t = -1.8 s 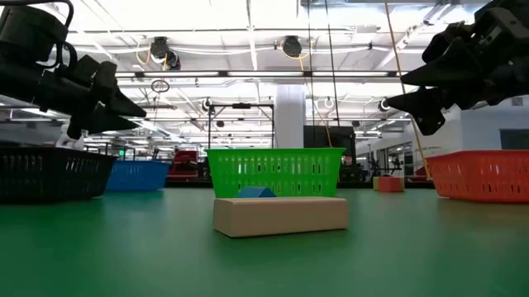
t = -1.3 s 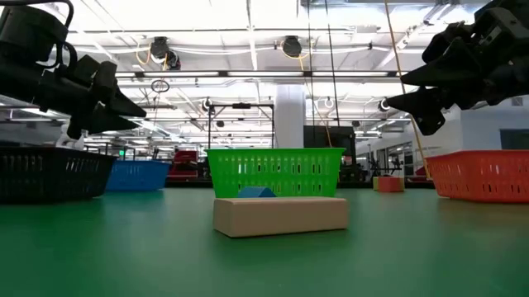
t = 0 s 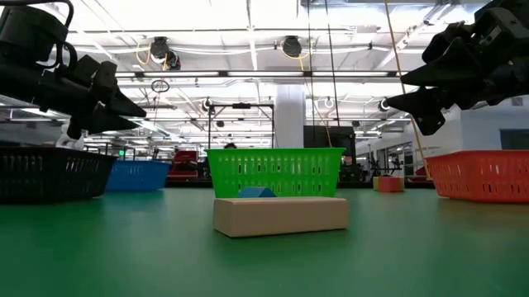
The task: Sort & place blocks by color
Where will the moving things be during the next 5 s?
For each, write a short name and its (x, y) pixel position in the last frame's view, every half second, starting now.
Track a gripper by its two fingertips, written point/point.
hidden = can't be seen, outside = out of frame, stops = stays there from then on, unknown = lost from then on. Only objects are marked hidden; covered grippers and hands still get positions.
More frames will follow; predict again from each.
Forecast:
robot's left gripper: (137, 126)/(147, 115) (137, 126)/(147, 115) (137, 126)/(147, 115) (137, 126)/(147, 115) (137, 125)/(147, 115) (144, 89)/(151, 74) (153, 59)/(149, 39) (178, 68)/(179, 53) (217, 110)/(223, 102) (258, 135)/(266, 131) (248, 146)/(264, 146)

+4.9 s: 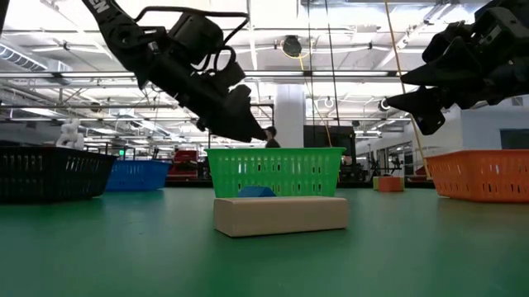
red cube block: hidden hidden hidden hidden hidden hidden (190, 114) (153, 118) (125, 137) hidden hidden
robot's left gripper: (251, 140)/(265, 138) (248, 162)/(270, 160) (254, 176)/(275, 180) (245, 184)/(265, 189) (243, 189)/(260, 190) (248, 172)/(265, 170) (213, 126)/(230, 128) (137, 119)/(153, 129) (113, 145)/(133, 156) (117, 149)/(138, 160) (133, 142)/(149, 149)
robot's right gripper: (403, 86)/(392, 105) (403, 86)/(392, 105) (403, 86)/(392, 105) (403, 86)/(392, 105) (403, 86)/(392, 105) (403, 86)/(392, 105) (403, 86)/(392, 105) (403, 85)/(392, 105) (397, 64)/(386, 83) (397, 38)/(384, 60) (363, 43)/(363, 61)

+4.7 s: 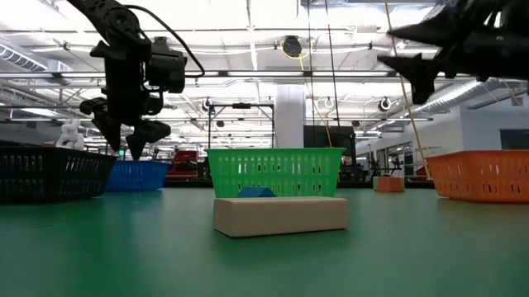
tan rectangular block: hidden hidden hidden hidden hidden hidden hidden (361, 135) (461, 131) (501, 144) hidden
robot's left gripper: (118, 150)/(136, 159) (143, 135)/(159, 141) (165, 118)/(180, 123) (169, 115)/(183, 119) (170, 114)/(183, 119) (170, 114)/(183, 119) (170, 114)/(183, 119) (175, 113)/(189, 117) (188, 109)/(202, 111) stops
robot's right gripper: (387, 35)/(379, 57) (351, 68)/(358, 82) (312, 113)/(328, 123) (284, 147)/(303, 155) (277, 170)/(296, 174) (275, 179)/(284, 181) (275, 159)/(281, 163) (349, 120)/(355, 125) (466, 112)/(473, 117) (491, 101)/(511, 113) (418, 85)/(434, 105)

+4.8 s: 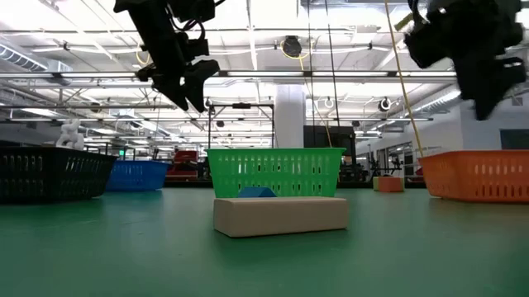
red cube block: (389, 184) (389, 184) (389, 184) (389, 184) (389, 184) (387, 184) (352, 147) (322, 100) (303, 75) (290, 57) (286, 45)
robot's left gripper: (188, 109)/(202, 111) (188, 109)/(202, 111) (196, 105)/(211, 105) (206, 99)/(221, 99) (206, 98)/(221, 99) (206, 99)/(220, 99) (209, 101)/(223, 102) (251, 103)/(261, 111) (286, 62)/(293, 68) (279, 48)/(289, 56) (278, 44)/(289, 51)
robot's right gripper: (462, 94)/(480, 111) (378, 106)/(398, 112) (378, 160)/(399, 166) (386, 165)/(407, 168) (377, 162)/(397, 167) (371, 180)/(390, 184) (351, 161)/(358, 166) (316, 98)/(319, 109) (305, 62)/(307, 75) (282, 48)/(283, 61) (282, 37)/(283, 52)

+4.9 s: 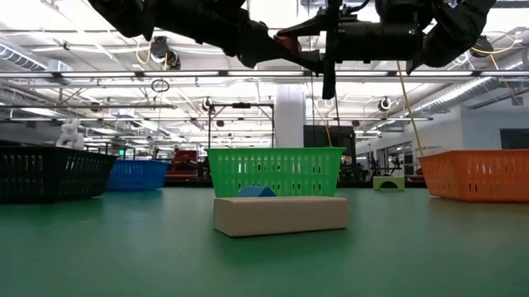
red cube block: (287, 45) (285, 42) (285, 42) (267, 57) (231, 85) (192, 116) (153, 147) hidden hidden hidden hidden
green arch block: (388, 183) (388, 183) (388, 183) (388, 183) (388, 183) (388, 183) (388, 183) (386, 183) (384, 183) (356, 157) (311, 99)
robot's left gripper: (279, 45)/(289, 52) (280, 44)/(291, 50) (283, 44)/(289, 48) (263, 61)/(270, 66) (213, 97)/(220, 105) (162, 140)/(170, 144) (140, 149)/(149, 153) (137, 149)/(149, 154) (143, 148)/(154, 153) (182, 138)/(192, 139) (240, 88)/(244, 90)
robot's right gripper: (282, 37)/(283, 51) (281, 28)/(281, 43) (280, 32)/(281, 54) (299, 56)/(305, 82) (340, 110)/(356, 120) (365, 131)/(383, 135) (370, 161)/(386, 160) (372, 173)/(387, 170) (377, 184)/(388, 182) (357, 170)/(363, 173) (302, 90)/(304, 101)

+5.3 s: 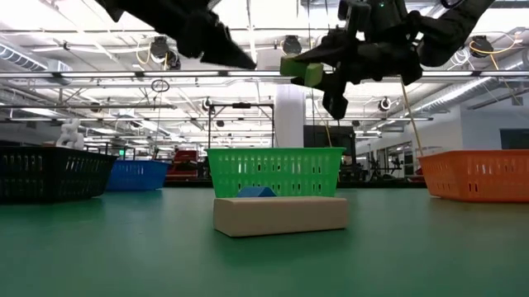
green arch block: (302, 71) (315, 29) (289, 19) (285, 5) (287, 4) (290, 1) (291, 2) (279, 14) (146, 79) hidden hidden
robot's left gripper: (256, 64)/(256, 67) (272, 8)/(263, 9) outside outside outside outside outside (268, 12)/(263, 6) (144, 74)/(142, 66) (41, 116)/(41, 109) (22, 139)/(18, 132)
robot's right gripper: (297, 62)/(296, 75) (309, 18)/(304, 36) (285, 7)/(280, 26) outside/(273, 13) outside/(274, 3) outside/(273, 7) outside/(291, 11) (308, 31)/(298, 71) (319, 59)/(314, 98) (291, 79)/(292, 112) (278, 53)/(278, 88)

